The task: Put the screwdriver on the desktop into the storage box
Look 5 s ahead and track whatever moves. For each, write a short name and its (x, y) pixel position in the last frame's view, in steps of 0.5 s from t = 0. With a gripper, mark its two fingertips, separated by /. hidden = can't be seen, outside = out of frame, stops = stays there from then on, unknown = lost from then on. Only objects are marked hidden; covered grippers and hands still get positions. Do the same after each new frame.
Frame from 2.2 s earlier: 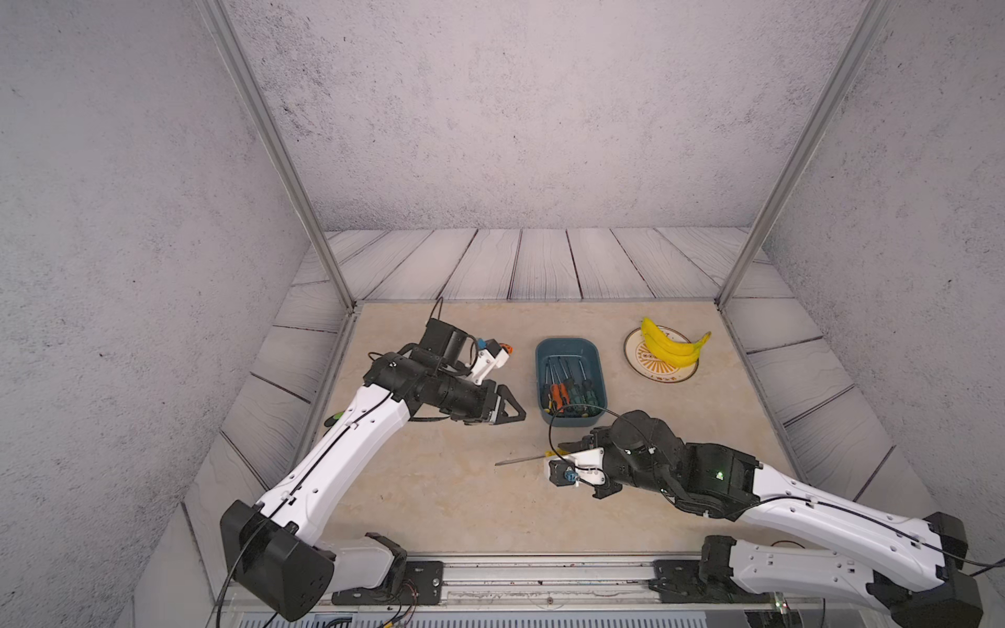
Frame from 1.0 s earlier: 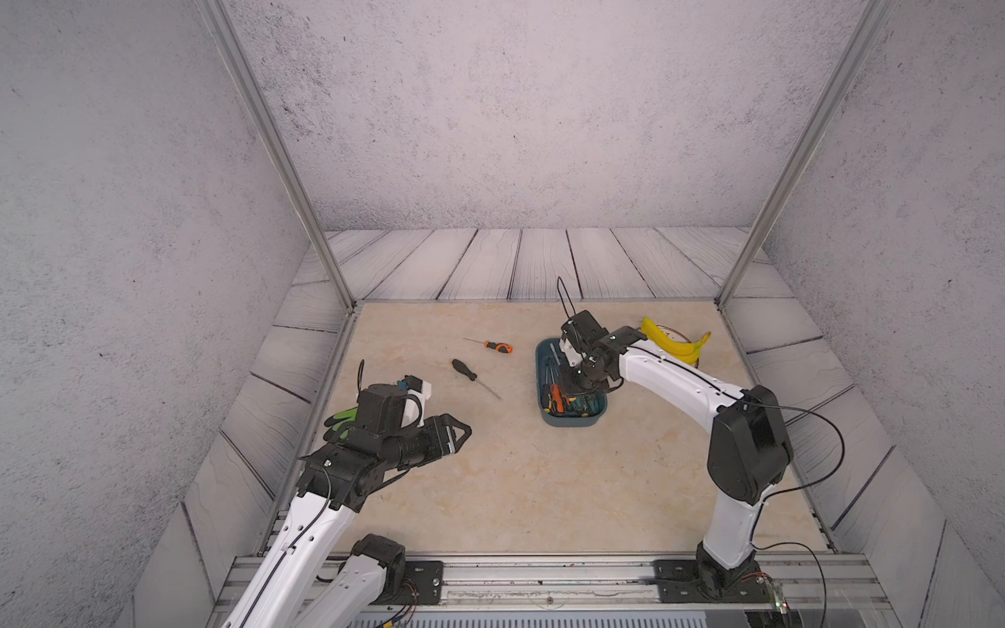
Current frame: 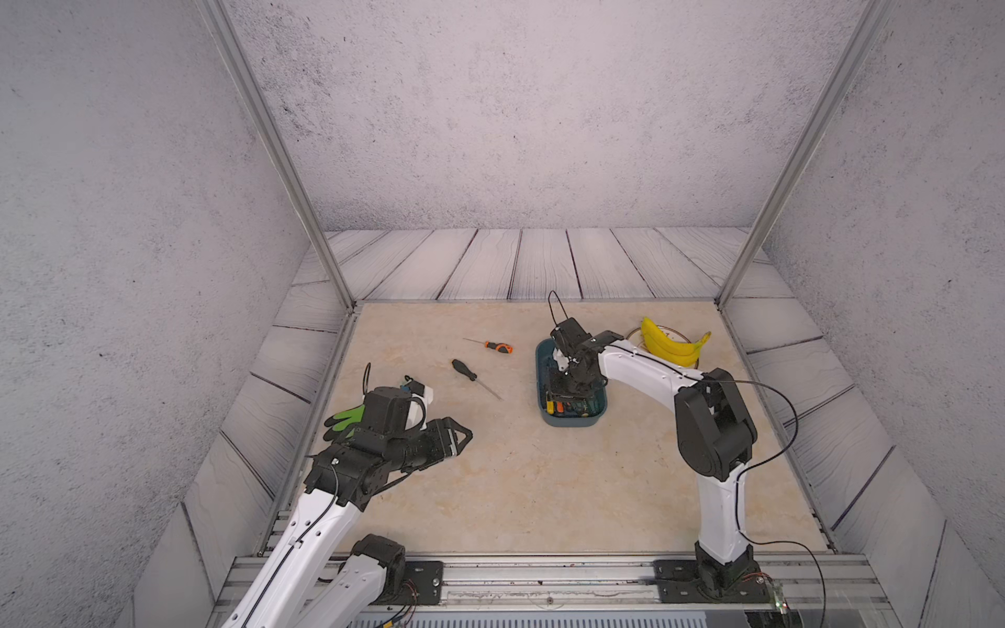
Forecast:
black-handled screwdriver: (474, 378) (474, 378) (474, 378) (474, 378) (474, 378) (474, 378) (474, 380) (472, 384) (474, 386) (488, 382) (520, 422)
robot's left gripper: (451, 443)/(471, 435) (450, 443)/(471, 433) (449, 426)/(471, 415) (458, 396)/(478, 386) (457, 384)/(478, 374) (459, 375)/(476, 366) (463, 376)/(472, 371) (460, 379)/(473, 373) (465, 382)/(472, 379) (489, 370)/(497, 368) (527, 411)/(533, 411)
robot's right gripper: (547, 398)/(559, 400) (550, 392)/(561, 393) (576, 400)/(588, 400) (609, 435)/(620, 434) (624, 453)/(636, 453) (627, 457)/(639, 457) (627, 457)/(639, 457) (625, 455)/(637, 455) (625, 452)/(637, 452) (619, 424)/(632, 418) (593, 421)/(603, 405)

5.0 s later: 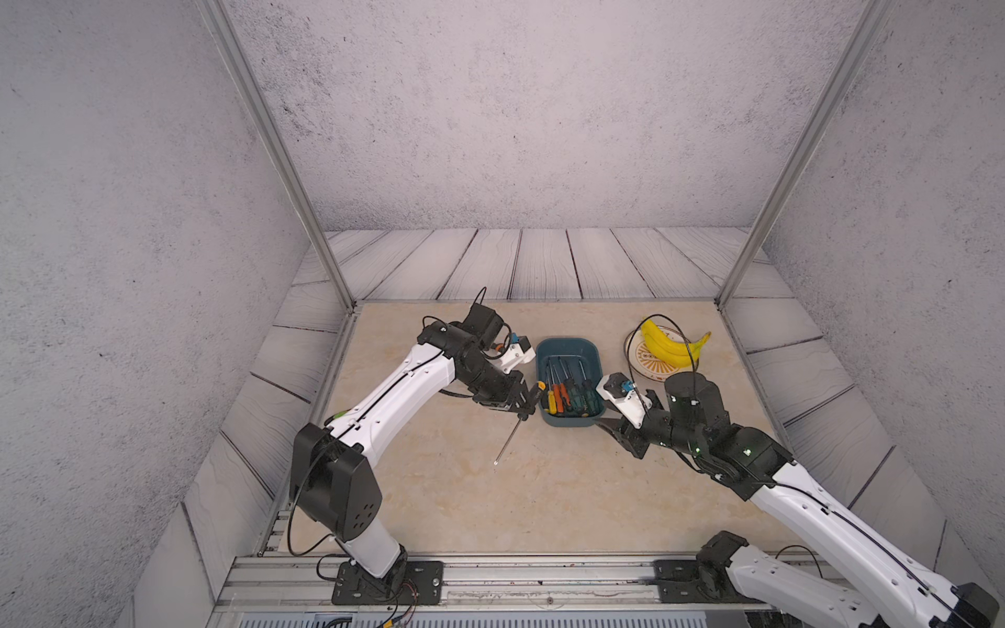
black-handled screwdriver: (520, 422) (532, 454) (535, 473) (532, 477) (531, 449) (544, 400) (561, 375) (561, 379) stops
robot's left gripper: (527, 411)/(533, 411) (543, 443)/(549, 446) (548, 460)/(554, 463) (546, 467)/(552, 469) (505, 412)/(523, 413) (441, 393)/(464, 385) (447, 430)/(467, 418) stops
robot's right gripper: (593, 421)/(603, 405) (576, 453)/(578, 424) (565, 457)/(561, 430) (561, 459)/(557, 444) (567, 453)/(565, 438) (578, 413)/(585, 403) (576, 403)/(587, 400) (562, 401)/(573, 402) (557, 399)/(567, 400) (538, 392)/(573, 397) (546, 376)/(581, 380)

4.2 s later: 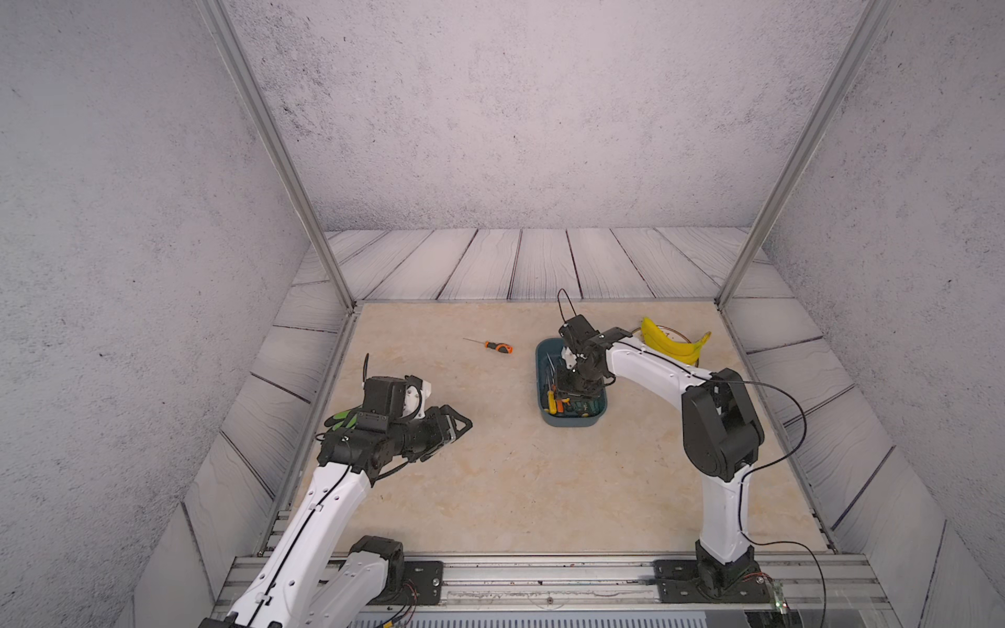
robot's left gripper: (452, 437)/(471, 424) (452, 436)/(471, 422) (452, 420)/(472, 405) (460, 385)/(479, 371) (469, 364)/(488, 349) (478, 347)/(497, 333) (483, 355)/(501, 342) (490, 355)/(506, 342) (497, 355)/(505, 349) (496, 365)/(503, 360) (489, 362)/(497, 357)
robot's right gripper: (554, 397)/(566, 399) (539, 385)/(574, 391) (555, 381)/(588, 385) (582, 406)/(610, 407) (604, 437)/(633, 437) (608, 452)/(637, 452) (611, 457)/(640, 458) (616, 457)/(646, 459) (618, 457)/(649, 460) (615, 451)/(648, 457) (608, 443)/(635, 447)

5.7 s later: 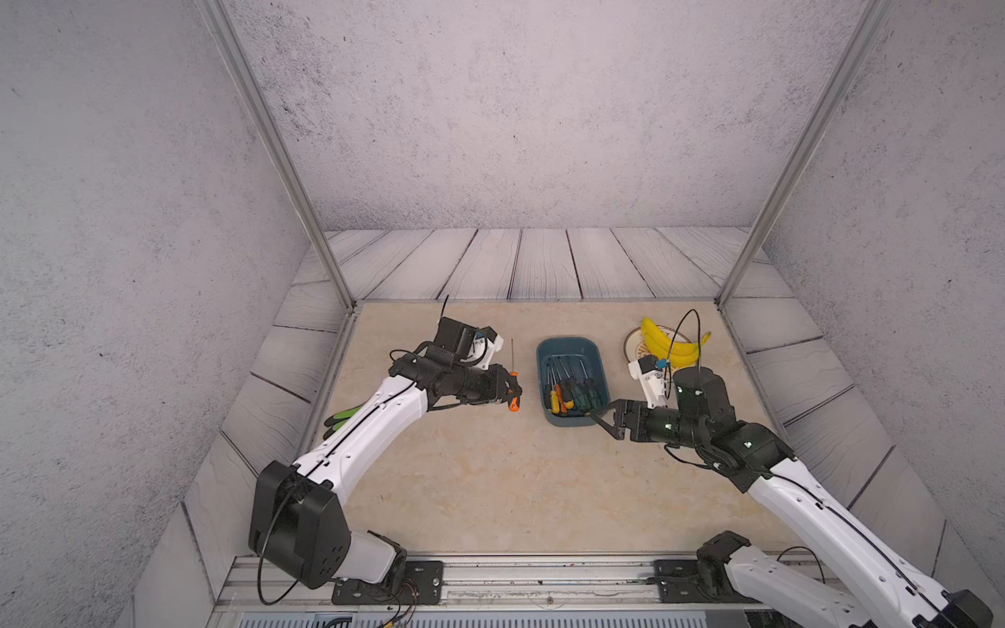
orange and black screwdriver: (513, 380) (529, 403) (548, 415) (562, 414) (567, 406) (570, 393) (573, 381) (588, 368) (593, 380) (591, 386) (590, 388)
robot's left gripper: (512, 393)/(520, 391) (523, 414)/(532, 416) (545, 427)/(553, 431) (559, 426)/(567, 431) (567, 426)/(575, 431) (563, 426)/(572, 430) (543, 423)/(565, 436) (507, 434)/(535, 443) (478, 438)/(507, 440) (473, 440)/(501, 440) (461, 438)/(500, 434)
robot's right gripper: (592, 414)/(614, 415) (586, 413)/(601, 415) (574, 408)/(581, 410) (566, 412)/(571, 413) (561, 413)/(564, 414) (560, 411)/(562, 411) (562, 390)/(566, 391) (581, 363)/(588, 364) (588, 382)/(595, 382) (583, 387)/(595, 386) (573, 368)/(609, 368)

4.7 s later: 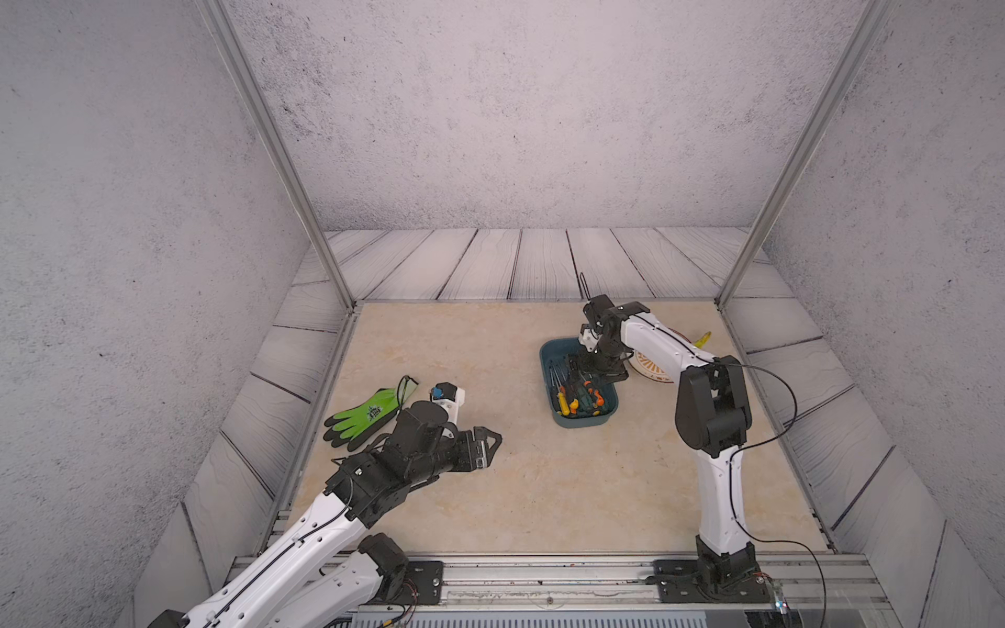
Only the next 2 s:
robot's left gripper: (471, 440)/(500, 438) (454, 425)/(495, 419) (407, 392)/(452, 384) (351, 397)/(393, 385) (359, 401)/(397, 390)
robot's right gripper: (569, 382)/(603, 382) (578, 361)/(615, 361) (630, 354)/(673, 356) (679, 384)/(724, 391) (659, 394)/(700, 397)

